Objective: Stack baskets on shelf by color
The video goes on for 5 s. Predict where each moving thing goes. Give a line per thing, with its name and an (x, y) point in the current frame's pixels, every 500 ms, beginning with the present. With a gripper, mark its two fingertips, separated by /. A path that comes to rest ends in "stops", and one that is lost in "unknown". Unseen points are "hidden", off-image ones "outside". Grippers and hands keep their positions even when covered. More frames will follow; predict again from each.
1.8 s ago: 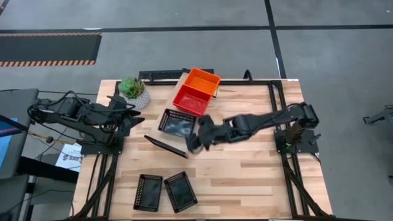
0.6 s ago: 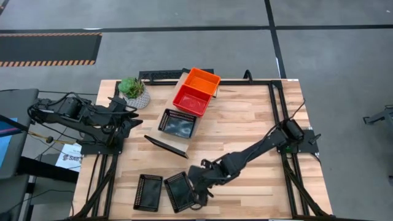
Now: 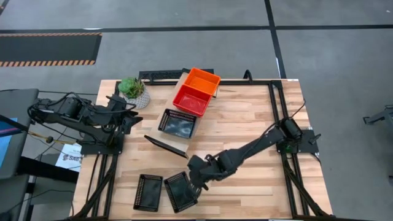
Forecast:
black plastic basket: (181, 192) (181, 192) (185, 190) (189, 190) (187, 192) (184, 194) (181, 196) (179, 198) (189, 200) (191, 199) (191, 153)
robot's right gripper: (190, 181)/(194, 174) (188, 188)/(192, 183) (189, 189)/(192, 186) (187, 188)/(188, 187) (187, 187)/(190, 181) (186, 189)/(190, 181) (186, 188)/(190, 180) (183, 190)/(188, 182) (185, 195)/(189, 188) (190, 188)/(190, 187) (192, 162)/(192, 162)

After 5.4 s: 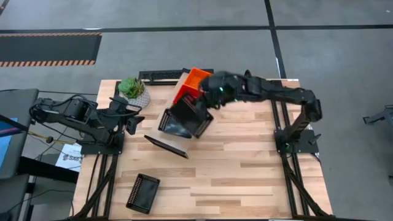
black plastic basket: (191, 115) (189, 118) (187, 122) (187, 123) (187, 124) (187, 126) (187, 126) (185, 124) (181, 121) stops
robot's left gripper: (139, 113)/(144, 117) (139, 114)/(144, 118) (139, 112)/(144, 115) (138, 110)/(144, 113) (138, 110)/(143, 113) (138, 110)/(143, 113) (138, 110)/(143, 113) (138, 111)/(144, 115) (138, 112)/(143, 116) (134, 140)/(139, 144) (128, 169)/(135, 172)
robot's right gripper: (192, 106)/(192, 106) (177, 101)/(177, 101) (183, 111)/(183, 110) (182, 113)/(182, 112) (183, 113)/(183, 112) (180, 109)/(181, 104) (208, 124)/(210, 121) (204, 140)/(205, 138) (193, 135)/(194, 133) (202, 139)/(203, 137) (211, 134)/(212, 131)

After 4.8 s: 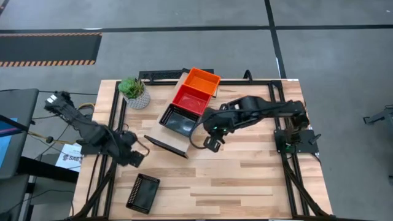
black plastic basket: (180, 120) (180, 120) (180, 120) (188, 120) (196, 119) stops
black plastic basket: (143, 193) (143, 193) (167, 201) (180, 201) (192, 200) (192, 200) (192, 200) (193, 199) (194, 198) (198, 196) (205, 193)
red plastic basket: (191, 100) (191, 100) (191, 100) (197, 98) (203, 96) stops
wooden shelf with black frame: (183, 113) (183, 113) (183, 113) (189, 113) (196, 114) stops
robot's left gripper: (133, 157)/(140, 161) (123, 182)/(131, 184) (147, 197)/(151, 198) (184, 184)/(187, 185) (195, 176)/(197, 178) (176, 199)/(178, 201) (159, 215)/(161, 217) (161, 210)/(163, 212) (175, 215)/(175, 215) (192, 193)/(192, 193) (194, 193)/(194, 193)
robot's right gripper: (208, 134)/(209, 131) (211, 136)/(212, 133) (211, 146)/(212, 143) (217, 162)/(218, 159) (220, 170)/(221, 167) (209, 180)/(210, 176) (191, 196)/(188, 185) (193, 190)/(191, 181) (198, 194)/(196, 185) (203, 187)/(202, 179) (211, 184)/(211, 175)

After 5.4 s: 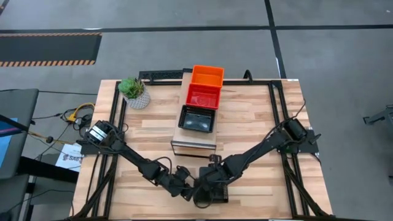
black plastic basket: (211, 191) (211, 192) (210, 194) (214, 193) (206, 142) (196, 113) (196, 112) (198, 116) (198, 118) stops
robot's left gripper: (194, 193)/(194, 193) (194, 192)/(194, 192) (194, 193)/(194, 193) (190, 197)/(190, 197) (174, 169)/(174, 169) (162, 150)/(162, 150) (159, 145)/(159, 145) (159, 145)/(159, 145) (159, 144)/(159, 144) (159, 142)/(159, 142) (147, 116)/(147, 116)
robot's right gripper: (209, 184)/(209, 175) (210, 185)/(210, 177) (214, 184)/(214, 181) (216, 185)/(216, 185) (215, 141)/(215, 141) (205, 103)/(205, 103) (202, 108)/(202, 107) (203, 109)/(203, 108) (204, 110)/(204, 107) (202, 104)/(202, 100) (206, 77)/(207, 72)

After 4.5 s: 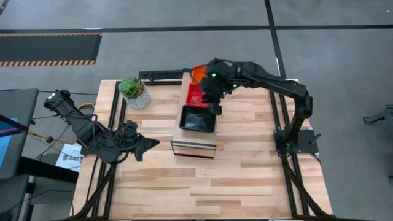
robot's left gripper: (159, 142)/(159, 142) (147, 116)/(147, 116) (130, 101)/(130, 101) (128, 105)/(128, 105) (131, 121)/(131, 121) (145, 137)/(145, 137) (147, 140)/(147, 140) (146, 140)/(146, 140) (146, 140)/(146, 140) (149, 139)/(149, 139) (150, 139)/(150, 139)
robot's right gripper: (202, 104)/(202, 100) (206, 77)/(207, 72) (239, 73)/(240, 68) (238, 77)/(239, 73) (235, 91)/(236, 88) (232, 105)/(232, 103) (234, 117)/(234, 114) (246, 113)/(245, 110) (251, 110)/(251, 107) (245, 123)/(245, 119) (242, 127)/(243, 124)

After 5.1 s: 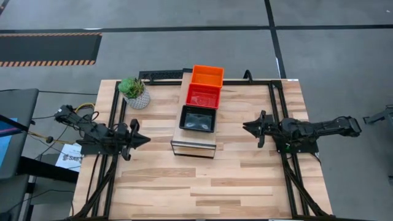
robot's left gripper: (150, 140)/(150, 140) (150, 145)/(150, 145) (144, 149)/(144, 149) (148, 144)/(148, 144) (152, 135)/(152, 135) (153, 134)/(153, 134) stops
robot's right gripper: (242, 127)/(243, 124) (242, 129)/(243, 126) (243, 130)/(243, 127) (243, 130)/(243, 127) (243, 125)/(243, 122) (242, 129)/(243, 125) (244, 138)/(243, 134) stops

